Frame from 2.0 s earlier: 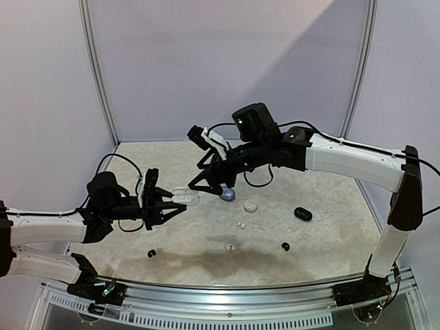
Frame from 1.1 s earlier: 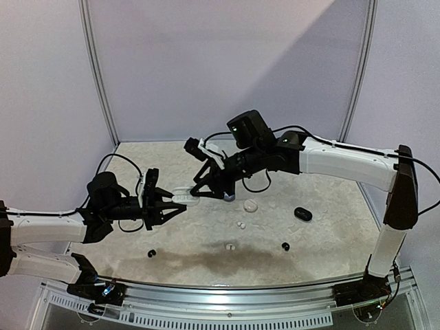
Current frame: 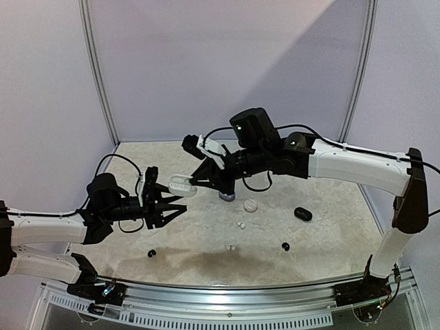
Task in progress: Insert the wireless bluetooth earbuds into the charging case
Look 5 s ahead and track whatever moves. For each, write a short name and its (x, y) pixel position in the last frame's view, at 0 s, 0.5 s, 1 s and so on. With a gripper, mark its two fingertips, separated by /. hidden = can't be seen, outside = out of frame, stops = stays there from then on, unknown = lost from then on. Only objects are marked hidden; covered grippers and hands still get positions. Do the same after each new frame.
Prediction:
white charging case: (182, 186) (180, 194) (182, 193) (182, 194) stops
robot's left gripper: (183, 194)/(186, 208) (184, 196)/(185, 206) (184, 196)/(185, 207) (183, 194)/(185, 206) (183, 197)/(185, 205) (183, 197)/(184, 204) (184, 199)/(184, 206) stops
robot's right gripper: (191, 183)/(192, 179) (190, 188)/(190, 184) (190, 187)/(191, 183) (190, 187)/(191, 184) (189, 189)/(190, 185) (189, 189)/(190, 185) (189, 190)/(192, 180) (192, 191)/(194, 181) (189, 191)/(192, 175) (230, 163)/(236, 158) (240, 209)/(244, 206)

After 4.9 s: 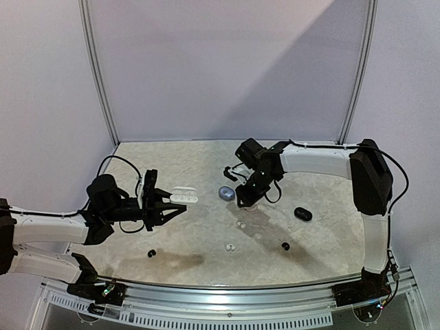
robot's right gripper: (239, 206)/(243, 202) (242, 218)/(246, 215) (240, 223)/(244, 220) (238, 226)/(242, 224) (238, 226)/(239, 225) (223, 179)/(224, 178) (169, 183)/(169, 182) (177, 195)/(177, 194) (176, 197)/(176, 196) (176, 200)/(176, 199) (176, 204)/(176, 196)

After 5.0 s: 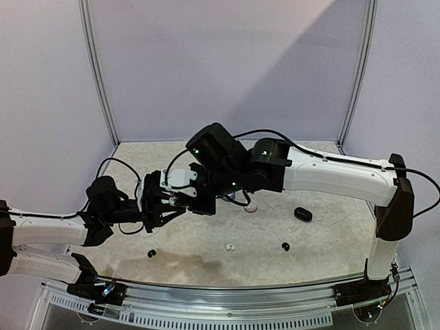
white earbud: (230, 247) (230, 247) (230, 247) (230, 247) (229, 250) (228, 253) (228, 257) (224, 232) (197, 189) (187, 188) (186, 196)
robot's right gripper: (176, 205)/(176, 196) (176, 196)/(177, 179) (224, 171)/(229, 164) (231, 237)/(234, 232) (228, 245)/(231, 241) (226, 251)/(229, 246) (227, 259)/(228, 258) (228, 247)/(229, 246) (200, 171)/(200, 169) (187, 199)/(187, 197) (188, 201)/(188, 199)

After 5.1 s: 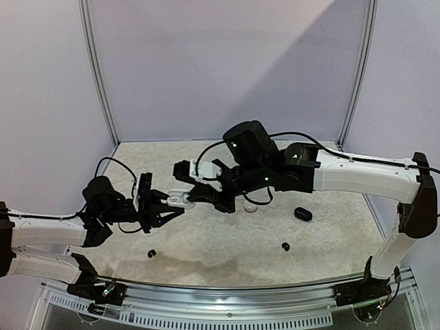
white charging case: (181, 199) (181, 199) (181, 198) (181, 197) (181, 201) (182, 201) (182, 202) (186, 200) (207, 197) (209, 211) (211, 212)
robot's left gripper: (183, 202)/(183, 210) (183, 202)/(183, 210) (183, 202)/(183, 209) (182, 199)/(183, 207) (182, 199)/(184, 207) (183, 200)/(185, 208) (183, 202)/(184, 210) (181, 187)/(186, 216) (177, 181)/(185, 210) stops
robot's right gripper: (188, 201)/(188, 199) (188, 203)/(188, 199) (187, 205)/(188, 196) (193, 180)/(195, 167) (178, 187)/(182, 180) (185, 198)/(192, 172) (187, 210)/(189, 200) (193, 201)/(195, 193) (208, 207)/(212, 205) (209, 215)/(218, 214) (216, 190)/(238, 182)

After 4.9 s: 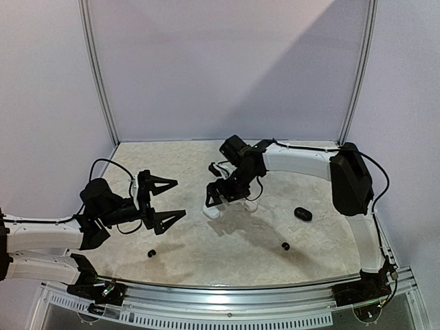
black charging case: (302, 214) (302, 214) (302, 214) (302, 215) (296, 195) hidden hidden hidden hidden hidden hidden
robot's left gripper: (176, 182)/(185, 212) (175, 181)/(184, 210) (175, 181)/(184, 210) (175, 181)/(184, 210) (175, 181)/(184, 207) (172, 179)/(181, 201) (170, 177)/(179, 199) (171, 179)/(178, 195) (174, 182)/(179, 193) (174, 181)/(179, 192) (175, 184)/(177, 187)
robot's right gripper: (207, 205)/(228, 200) (283, 206)/(303, 190) (301, 219)/(314, 202) (302, 222)/(309, 213) (298, 204)/(304, 196) (205, 179)/(209, 165) (189, 186)/(191, 172) (187, 193)/(188, 179) (183, 192)/(184, 177) (181, 193)/(181, 179) (181, 195)/(181, 176)

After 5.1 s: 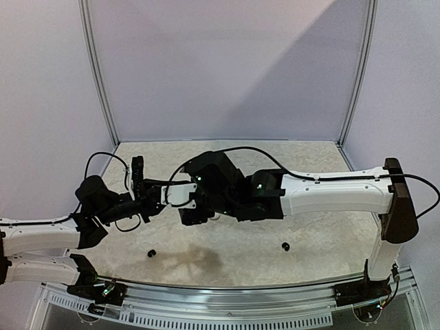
robot's left gripper: (176, 185)/(177, 189) (178, 194)/(179, 201) (179, 196)/(180, 203) (179, 195)/(181, 209) (180, 194)/(182, 206) (181, 195)/(183, 202) (182, 194)/(183, 203) (183, 196)/(184, 204) (184, 198)/(184, 207) (183, 198)/(184, 207) (184, 203)/(184, 212)
robot's right gripper: (181, 207)/(183, 171) (187, 204)/(190, 182) (187, 209)/(187, 200) (191, 203)/(192, 195) (191, 202)/(192, 194) (191, 203)/(192, 195) (190, 203)/(190, 195) (189, 204)/(189, 196) (186, 205)/(189, 182) (187, 203)/(190, 183) (189, 188)/(195, 168)

